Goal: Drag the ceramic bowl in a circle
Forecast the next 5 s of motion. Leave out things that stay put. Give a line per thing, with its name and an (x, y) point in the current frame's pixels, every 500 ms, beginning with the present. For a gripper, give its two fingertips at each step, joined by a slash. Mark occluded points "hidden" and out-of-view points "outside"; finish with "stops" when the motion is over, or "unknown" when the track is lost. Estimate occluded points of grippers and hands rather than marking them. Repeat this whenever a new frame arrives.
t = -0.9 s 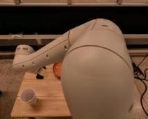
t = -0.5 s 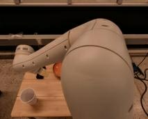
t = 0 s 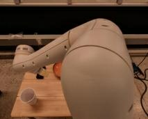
orange ceramic bowl: (63, 70) (63, 70) (63, 70) (63, 70) (63, 70) (63, 70) (63, 70) (63, 69) (62, 68) (66, 67) (69, 63)
robot's right gripper: (47, 76)/(32, 68) (47, 76)/(32, 68) (47, 76)/(32, 68) (48, 75)/(34, 67) (59, 70)/(48, 62) (69, 76)/(60, 66) (69, 79)/(62, 68) (69, 80)/(63, 70) (68, 78)/(65, 74) (70, 74)/(70, 74) (72, 69)/(72, 69)

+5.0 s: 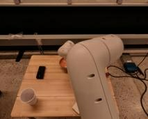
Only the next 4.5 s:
orange ceramic bowl: (69, 63) (57, 64) (56, 69) (60, 73) (71, 75) (76, 75) (66, 70) (53, 69) (56, 70) (58, 71)
robot's right gripper: (72, 69)/(72, 69) (61, 69)/(61, 68) (57, 71)/(56, 71) (66, 77)/(65, 76) (79, 82)/(78, 81) (82, 79)/(82, 79) (72, 74)/(71, 74) (61, 74)/(57, 71) (64, 76)/(55, 68) (72, 77)/(62, 68)

